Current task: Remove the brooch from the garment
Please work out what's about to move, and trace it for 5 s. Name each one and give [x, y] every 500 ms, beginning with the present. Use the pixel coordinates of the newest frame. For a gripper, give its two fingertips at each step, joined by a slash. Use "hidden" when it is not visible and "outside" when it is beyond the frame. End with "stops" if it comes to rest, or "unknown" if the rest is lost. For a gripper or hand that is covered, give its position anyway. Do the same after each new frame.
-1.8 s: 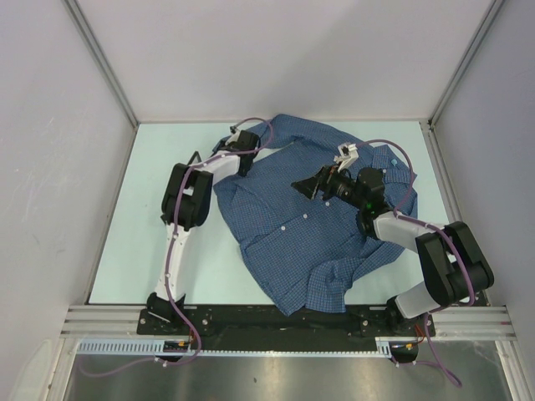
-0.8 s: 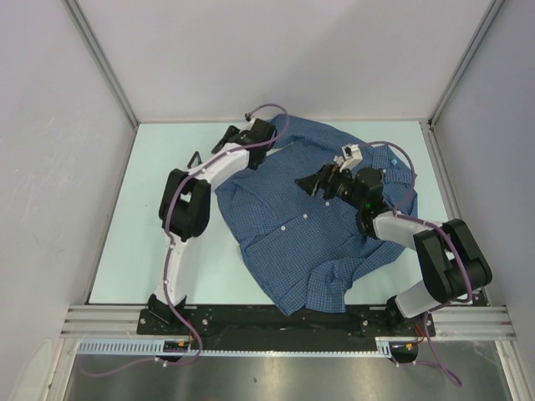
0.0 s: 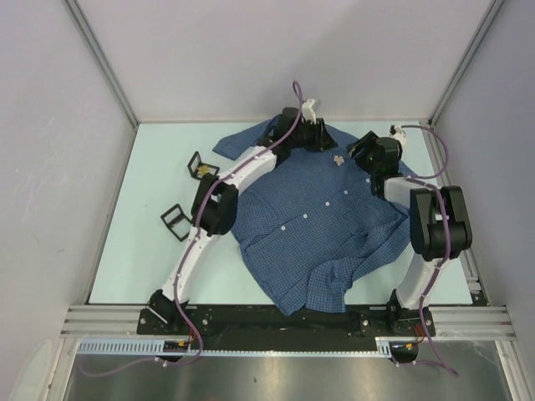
robot's left gripper: [331, 144]/[336, 144] [340, 151]/[342, 150] [337, 162]/[337, 161] [335, 161]/[336, 161] [332, 162]/[334, 160] [326, 153]/[331, 150] [313, 160]/[319, 156] [311, 163]/[316, 158] [315, 160]/[321, 156] [319, 156]/[325, 152] [323, 156]/[328, 153]
robot's right gripper: [349, 147]/[359, 156] [343, 152]/[349, 157] [349, 151]/[353, 155] [342, 156]/[345, 159] [340, 157]/[340, 157] [337, 156]/[337, 156] [328, 157]/[328, 157] [321, 159]/[325, 159] [323, 157]/[330, 160] [325, 156]/[327, 157] [329, 156]/[330, 158]

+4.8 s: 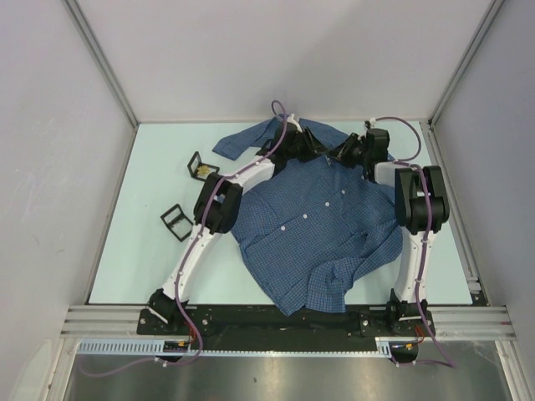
robot's left gripper: [322, 154]/[328, 151] [323, 164]/[327, 161] [325, 164]/[329, 162] [324, 164]/[328, 161] [324, 164]/[327, 161] [323, 163]/[326, 161] [322, 163]/[324, 162] [322, 161]/[322, 161] [324, 161]/[325, 160] [328, 155]/[328, 155] [324, 161]/[329, 157]

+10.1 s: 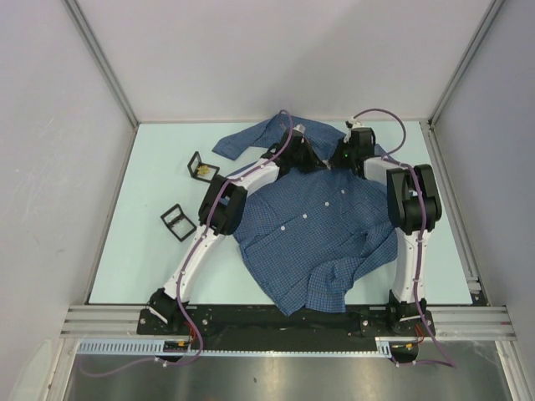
small pale leaf-shaped brooch: [327, 165] [327, 165] [328, 165] [328, 165] [329, 165] [329, 165] [328, 165] [328, 166] [327, 154] [315, 146] [311, 152]
robot's left gripper: [325, 167]/[325, 167] [326, 168]/[326, 168] [326, 168]/[326, 168] [327, 167]/[327, 167] [327, 167]/[327, 167] [327, 167]/[327, 167] [326, 169]/[326, 169] [326, 172]/[326, 172] [326, 168]/[326, 168] [311, 149]/[311, 149] [308, 155]/[308, 155]
robot's right gripper: [329, 162]/[329, 162] [330, 158]/[331, 159] [331, 159]/[331, 159] [330, 161]/[330, 161] [333, 162]/[333, 162] [334, 162]/[334, 162] [333, 159]/[339, 161] [343, 164]/[344, 165] [341, 161]/[342, 162] [349, 160]/[354, 163] [321, 156]/[328, 157]

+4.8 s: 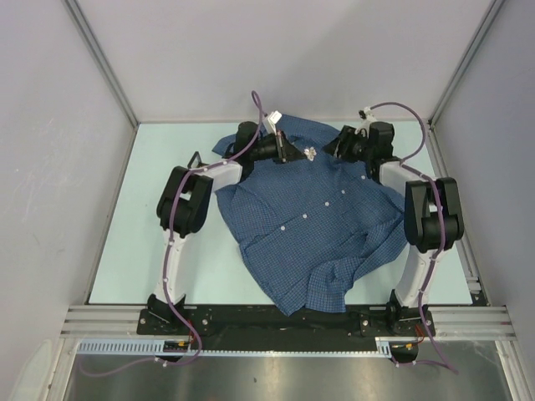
small pale leaf-shaped brooch: [310, 153] [312, 149] [312, 146] [311, 147] [311, 148] [311, 147] [310, 148] [308, 150] [301, 151] [281, 147] hidden
robot's left gripper: [306, 156]/[306, 156] [308, 156]/[308, 156] [307, 148]/[307, 148] [307, 149]/[307, 149] [306, 151]/[306, 151] [306, 151]/[306, 151] [306, 152]/[306, 152] [306, 154]/[306, 154] [303, 158]/[303, 158] [285, 150]/[285, 150] [228, 176]/[228, 176]
robot's right gripper: [324, 149]/[333, 151] [316, 159]/[321, 158] [312, 156]/[315, 155] [312, 155]/[315, 154] [311, 153]/[314, 152] [310, 152]/[312, 152] [310, 151]/[311, 151] [311, 154]/[313, 154] [317, 155]/[321, 155] [333, 150]/[337, 151] [323, 156]/[327, 156]

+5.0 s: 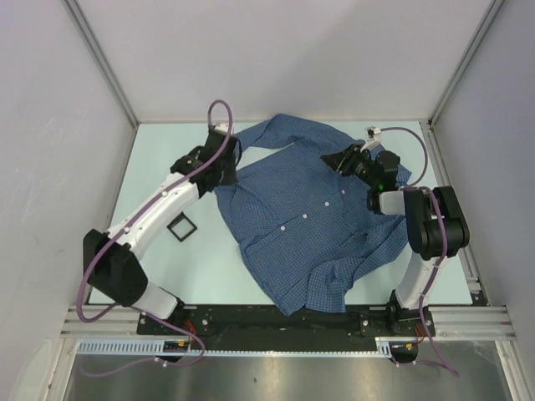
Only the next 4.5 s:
robot's left gripper: [228, 177]/[228, 177] [194, 218]/[194, 218] [186, 221]/[186, 221] [183, 220]/[183, 220] [180, 222]/[180, 222] [178, 224]/[178, 224] [178, 223]/[178, 223] [177, 223]/[178, 224] [179, 223]/[186, 226] [203, 202]/[222, 205]
robot's right gripper: [323, 156]/[327, 156] [323, 156]/[327, 156] [327, 153]/[331, 154] [328, 152]/[331, 153] [328, 152]/[331, 153] [328, 153]/[331, 153] [328, 153]/[331, 153] [327, 153]/[330, 154] [327, 153]/[330, 154] [330, 157]/[340, 160]

